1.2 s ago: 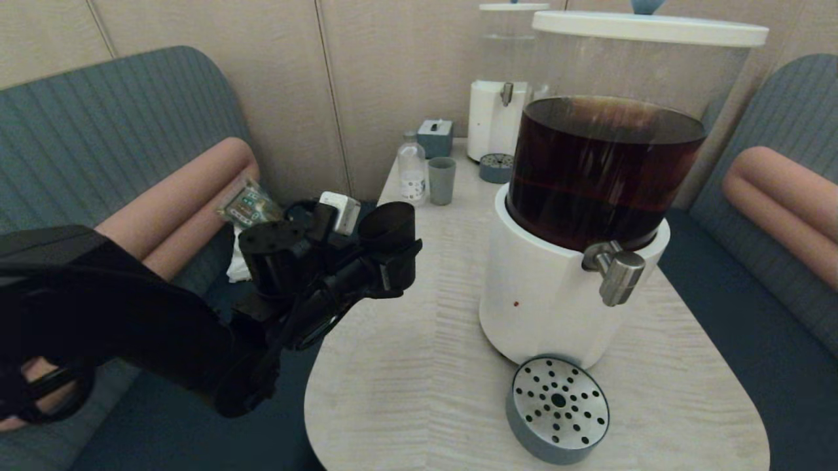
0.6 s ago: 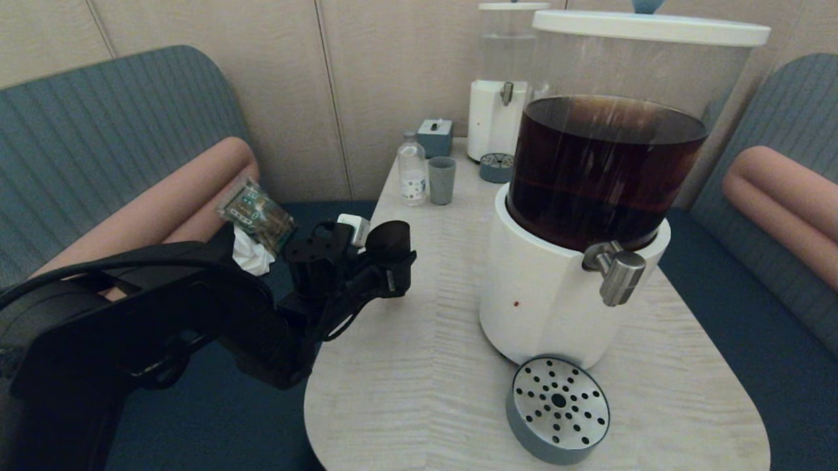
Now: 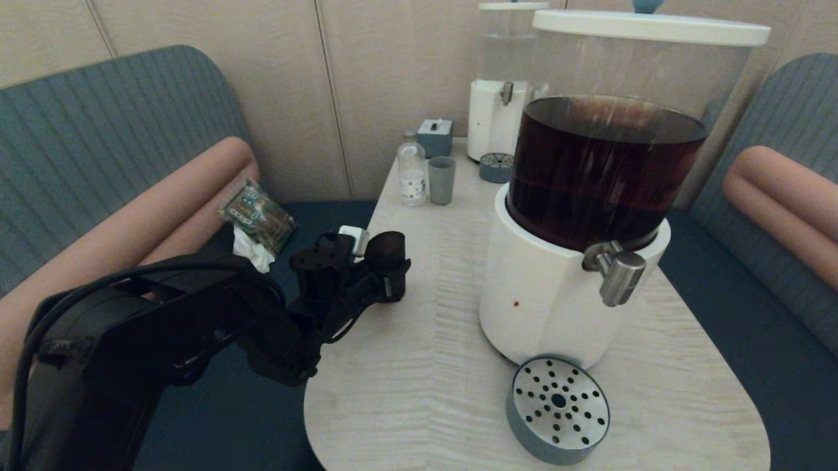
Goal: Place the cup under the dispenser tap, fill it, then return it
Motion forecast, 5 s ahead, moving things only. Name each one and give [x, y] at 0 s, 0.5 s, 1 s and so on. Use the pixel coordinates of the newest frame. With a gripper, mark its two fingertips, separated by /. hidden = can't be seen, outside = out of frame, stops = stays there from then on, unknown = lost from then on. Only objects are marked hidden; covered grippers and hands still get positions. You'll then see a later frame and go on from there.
robot's left gripper: [382, 253]/[407, 258] [383, 255]/[407, 260] [382, 255]/[409, 261] [374, 249]/[413, 257] [359, 248]/[405, 259] [318, 235]/[376, 251] [226, 222]/[302, 237] [30, 236]/[134, 248] outside outside outside

